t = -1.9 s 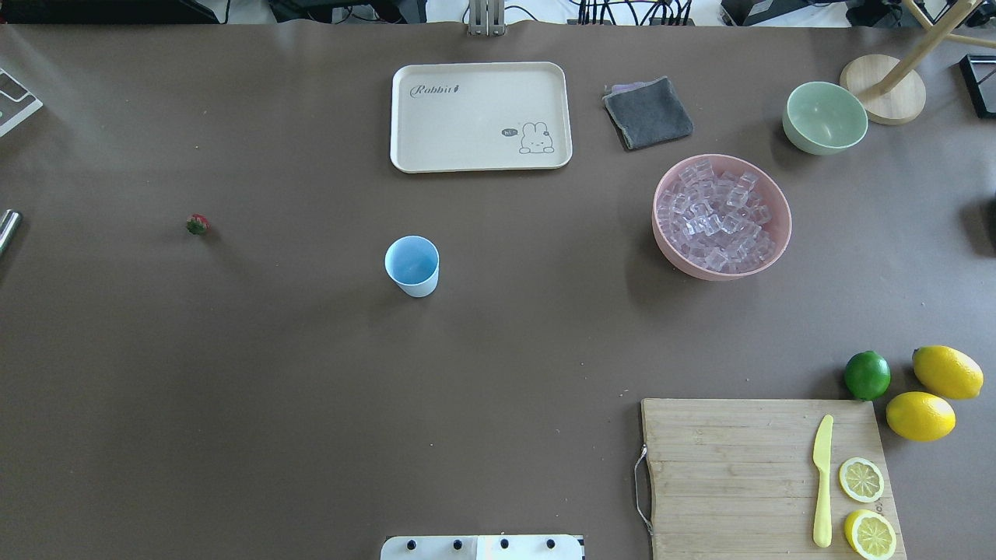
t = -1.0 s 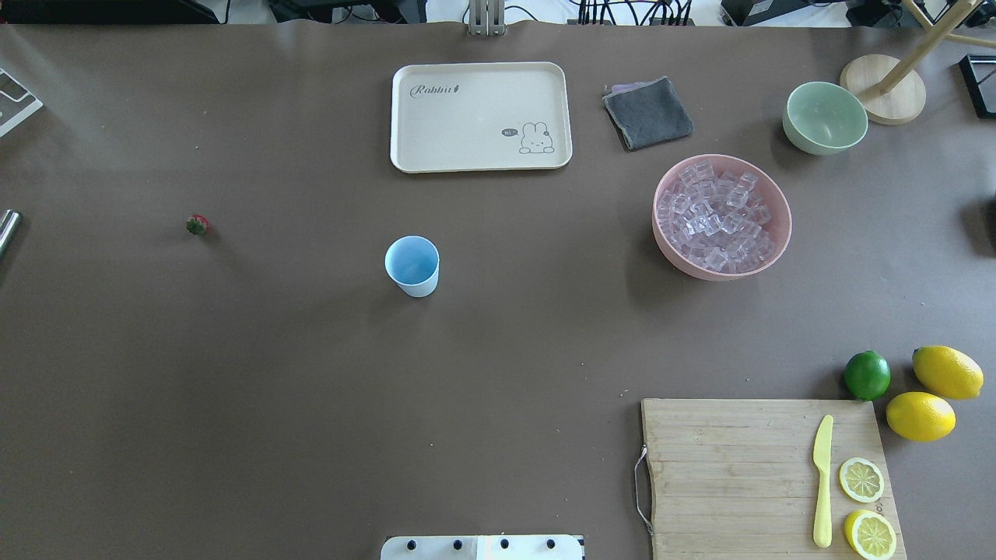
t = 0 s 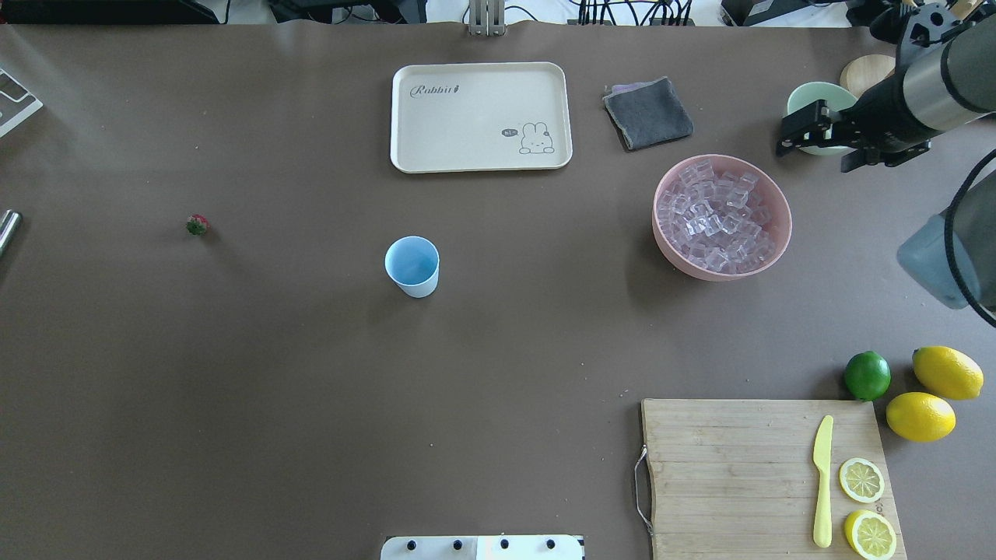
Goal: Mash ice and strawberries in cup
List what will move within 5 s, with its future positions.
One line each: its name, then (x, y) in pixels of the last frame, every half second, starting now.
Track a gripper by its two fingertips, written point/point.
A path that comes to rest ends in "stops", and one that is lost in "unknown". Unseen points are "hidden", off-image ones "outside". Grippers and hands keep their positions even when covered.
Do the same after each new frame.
clear ice cube: (702, 244) (702, 244) (702, 244) (702, 244) (704, 240) (714, 219) (658, 200) (546, 207) (455, 235) (426, 255) (414, 266)
robot's right gripper: (782, 151)/(843, 164) (696, 222)/(753, 236) (691, 243)/(748, 257) (693, 246)/(746, 260) (707, 250)/(729, 256) (713, 233)/(728, 237) (661, 180)/(677, 185) (528, 193)/(546, 196) (450, 221)/(466, 223) (416, 240)/(432, 242) (410, 248)/(429, 250)

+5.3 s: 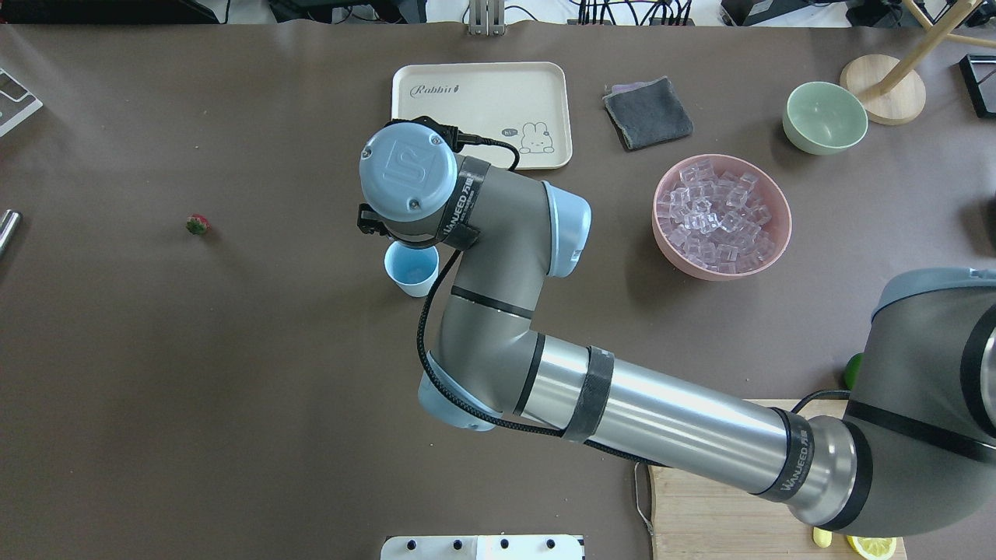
robot's right gripper: (399, 230)/(449, 236) (528, 179)/(595, 175) (660, 204)/(717, 183) (689, 209)/(741, 187) (689, 212)/(741, 192) (676, 221)/(727, 201) (672, 223)/(717, 205) (676, 220)/(714, 205) stops

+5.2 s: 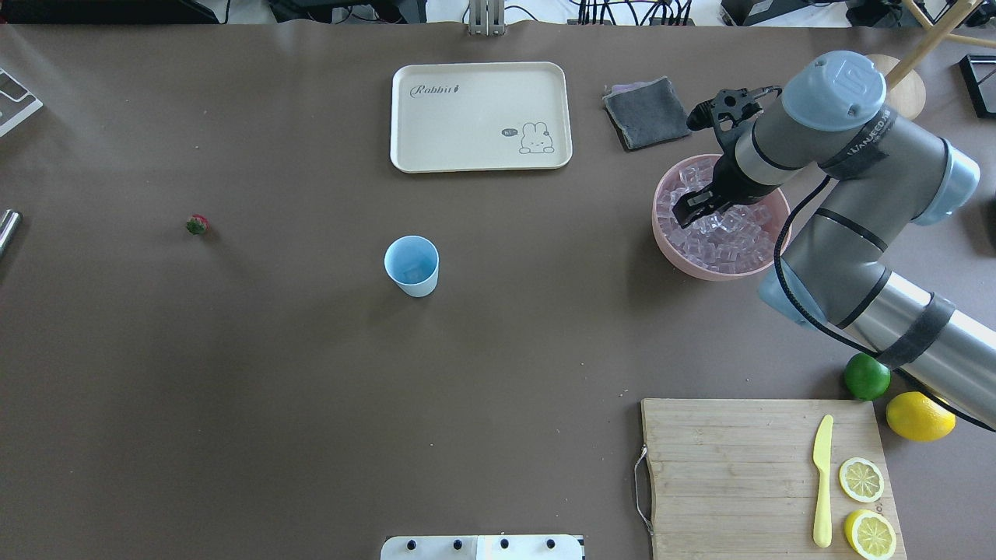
clear ice cube: (696, 227) (696, 227) (702, 221) (706, 199) (623, 180) (499, 201) (422, 229) (412, 246) (411, 262) hidden hidden
robot's left gripper: outside outside outside outside outside outside outside/(25, 136) outside/(31, 135) outside/(37, 139) outside/(40, 138) (106, 137)/(157, 156)
robot's right gripper: (682, 222)/(716, 208) (685, 222)/(711, 212) (689, 218)/(711, 210) (686, 194)/(711, 187) (600, 174)/(629, 172) (477, 189)/(508, 192) (407, 212)/(436, 217) (399, 225)/(428, 230) (394, 241)/(423, 245) (389, 242)/(434, 248) (448, 195)/(514, 200)

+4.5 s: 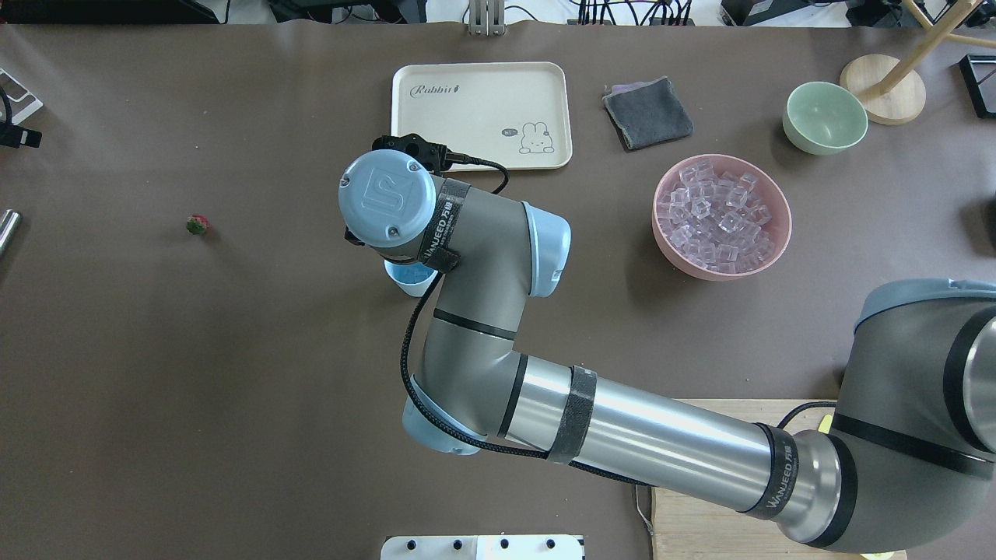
strawberry: (198, 226) (198, 226) (198, 226) (198, 226) (198, 226) (198, 226) (203, 218) (255, 176) (349, 197) (400, 232) (411, 258)
robot's left gripper: outside/(40, 138) (103, 135)/(153, 154) (173, 193)/(222, 208) (178, 209)/(227, 223) (180, 212)/(225, 225) (190, 215)/(219, 224) (200, 211)/(217, 216) (251, 169)/(270, 173) (346, 187)/(367, 188) (399, 226)/(420, 227) (398, 239)/(423, 240)
robot's right gripper: (389, 242)/(434, 249) (443, 197)/(509, 202) (682, 127)/(747, 123) (897, 178)/(950, 158) (956, 221)/outside (956, 221)/outside (954, 219)/outside (953, 217)/outside (952, 217)/outside (964, 233)/outside (971, 241)/outside

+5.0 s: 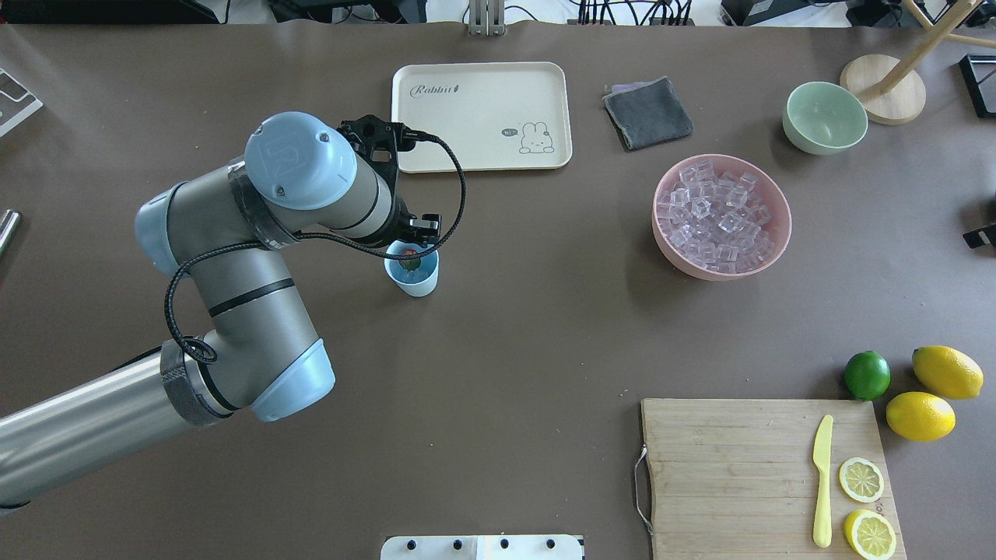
steel muddler with black tip: (2, 243) (2, 243) (2, 243) (2, 243) (2, 243) (2, 243) (2, 243) (2, 239) (28, 180) (70, 95) (193, 115)
robot's left gripper: (396, 239)/(424, 241) (343, 218)/(403, 224) (135, 160)/(192, 179) (29, 204)/(78, 222) outside/(35, 243) outside/(16, 252) outside/(8, 258) outside/(4, 253) outside/(7, 183) (73, 70)/(90, 70) (177, 42)/(196, 41)
robot's right gripper: (971, 241)/outside (970, 240)/outside (971, 240)/outside (972, 241)/outside (973, 241)/outside (972, 236)/outside (974, 236)/outside (975, 237)/outside (974, 237)/outside (964, 233)/outside (943, 241)/(986, 216)

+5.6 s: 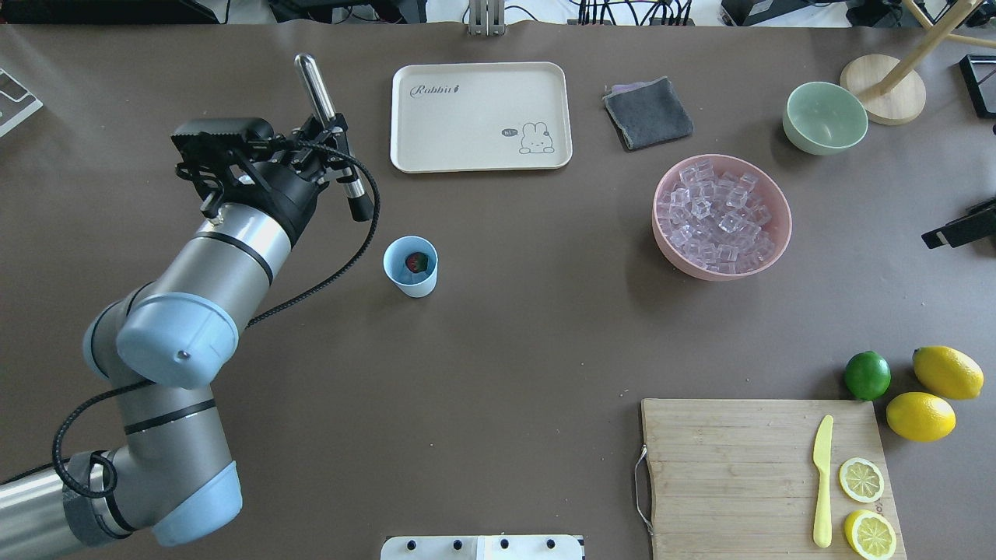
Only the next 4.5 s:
steel muddler with black tip: (335, 137) (386, 181) (397, 203) (401, 222) (399, 199) (397, 207) (401, 207) (358, 174) (251, 120) (65, 196)
robot's left gripper: (323, 120)/(343, 120) (374, 160)/(394, 160) (383, 183)/(403, 183) (389, 204)/(407, 205) (386, 179)/(406, 180) (384, 186)/(404, 187) (387, 199)/(405, 199) (381, 146)/(400, 147) (237, 94)/(253, 94) (45, 170)/(60, 170)
robot's right gripper: (928, 241)/(970, 216) (916, 242)/(957, 217) (925, 247)/(966, 222) (929, 247)/(971, 222) (933, 248)/(975, 223) (935, 249)/(977, 224) (941, 253)/(984, 228) (953, 254)/outside stops

